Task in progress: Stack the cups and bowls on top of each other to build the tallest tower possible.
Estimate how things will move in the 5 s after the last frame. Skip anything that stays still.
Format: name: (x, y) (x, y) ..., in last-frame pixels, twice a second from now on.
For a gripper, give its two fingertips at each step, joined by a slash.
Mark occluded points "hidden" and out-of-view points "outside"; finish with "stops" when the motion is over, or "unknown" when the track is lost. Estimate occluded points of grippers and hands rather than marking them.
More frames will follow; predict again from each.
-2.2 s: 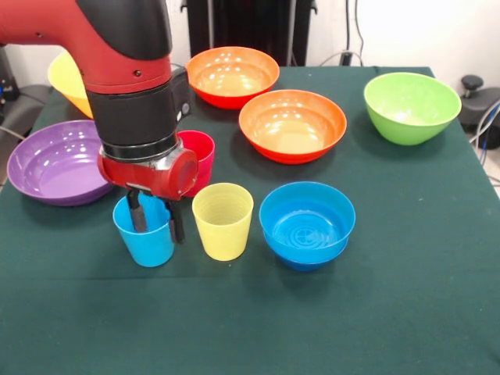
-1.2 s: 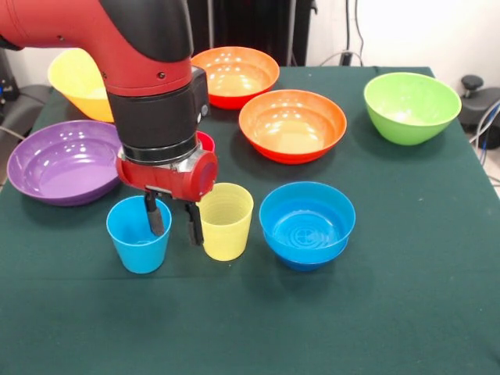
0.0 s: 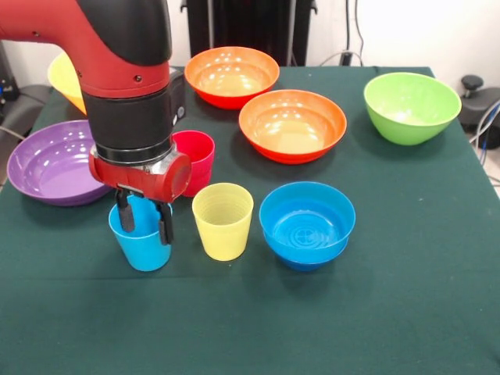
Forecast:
blue cup: (142, 232) (141, 231) (141, 230) (141, 230) (141, 230) (140, 227) (140, 222) (152, 213) (144, 195) (122, 193) (115, 189)
gripper: (162, 241)/(134, 232) (160, 237)/(133, 227) (161, 237)/(134, 227) (165, 239)/(138, 229) (174, 241)/(148, 232) (171, 239)/(159, 235) (166, 237)/(166, 237) (179, 226)/(179, 226) (175, 211)/(175, 211) (154, 211)/(154, 211) (146, 212)/(146, 212)

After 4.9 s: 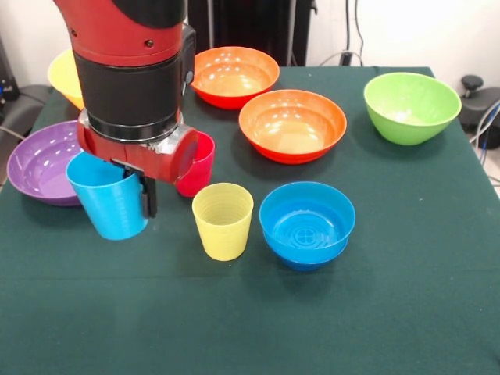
blue cup: (107, 194) (145, 169) (190, 154) (195, 158) (186, 171) (192, 176) (201, 173) (212, 173) (211, 182) (213, 185) (221, 183)
gripper: (143, 214)/(143, 214) (180, 192)/(180, 192) (231, 178)/(231, 178) (230, 182)/(230, 182) (218, 195)/(218, 195) (222, 199)/(222, 199) (233, 194)/(233, 194) (241, 195)/(241, 195) (240, 204)/(240, 204) (238, 209)/(238, 209) (247, 204)/(247, 204)

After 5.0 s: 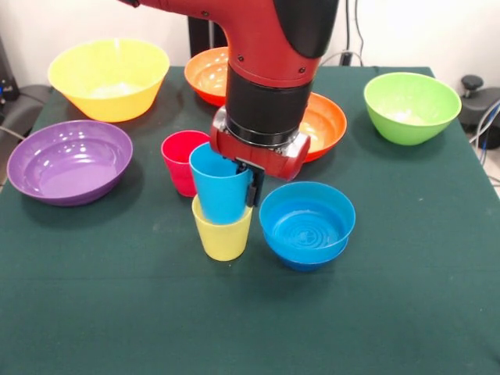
blue cup: (221, 183) (222, 175) (218, 186) (218, 202) (218, 202) (217, 202) (220, 204) stops
gripper: (248, 203)/(248, 203) (246, 196)/(246, 196) (240, 207)/(240, 207) (243, 225)/(243, 225) (243, 224)/(243, 224) (242, 225)/(242, 225) (241, 224)/(241, 224) (246, 229)/(219, 215) stops

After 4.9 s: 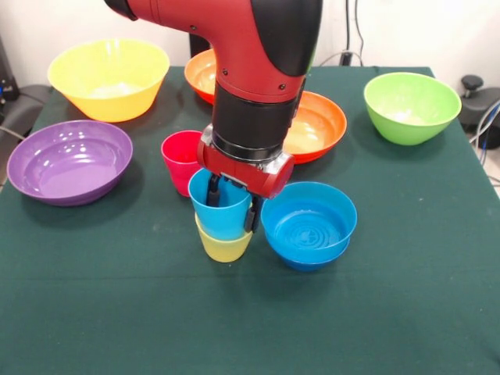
blue cup: (220, 206) (220, 206) (219, 206) (219, 205) (230, 226) stops
gripper: (245, 229)/(217, 215) (245, 229)/(217, 214) (245, 228)/(217, 214) (244, 224)/(215, 210) (243, 215)/(212, 200) (242, 212)/(211, 197) (247, 218)/(216, 203) (249, 229)/(219, 214) (249, 225)/(221, 211) (252, 232)/(224, 218) (259, 246)/(230, 232)

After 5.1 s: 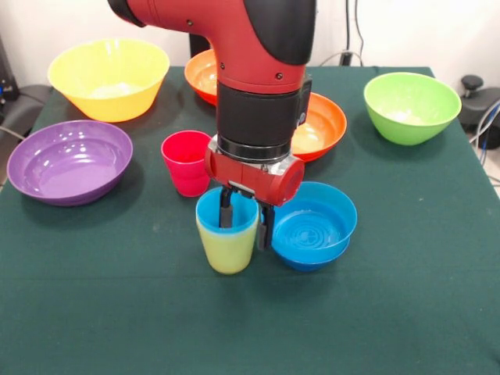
blue cup: (227, 223) (227, 223) (227, 223) (227, 223) (227, 223) (227, 223) (227, 223) (224, 223) (216, 223) (213, 218) (209, 203)
yellow cup: (227, 232) (227, 232) (227, 232) (227, 232) (227, 232) (227, 232) (227, 232) (225, 232) (217, 232) (215, 227) (211, 212)
gripper: (259, 246)/(230, 233) (264, 247)/(236, 234) (264, 245)/(236, 232) (257, 246)/(229, 233) (253, 248)/(226, 234) (257, 252)/(231, 239) (258, 254)/(233, 241) (251, 250)/(240, 245) (240, 245)/(240, 245) (237, 244)/(237, 244) (234, 226)/(234, 226)

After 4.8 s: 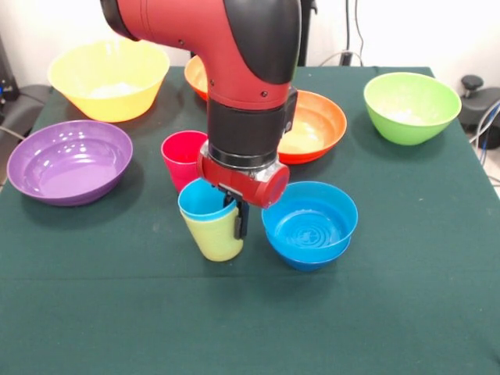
blue cup: (211, 213) (207, 187) (192, 163) (189, 139) (185, 118) (192, 100) (202, 91) (195, 90) (188, 93) (184, 97) (178, 110)
yellow cup: (212, 222) (209, 196) (194, 173) (190, 149) (186, 129) (193, 111) (202, 101) (195, 99) (189, 102) (185, 106) (179, 119)
gripper: (234, 235)/(234, 235) (231, 209)/(231, 209) (217, 188)/(217, 188) (214, 166)/(214, 166) (211, 148)/(211, 148) (216, 127)/(216, 127) (224, 117)/(224, 117) (215, 115)/(215, 115) (209, 118)/(209, 118) (204, 123)/(204, 123) (197, 138)/(197, 138)

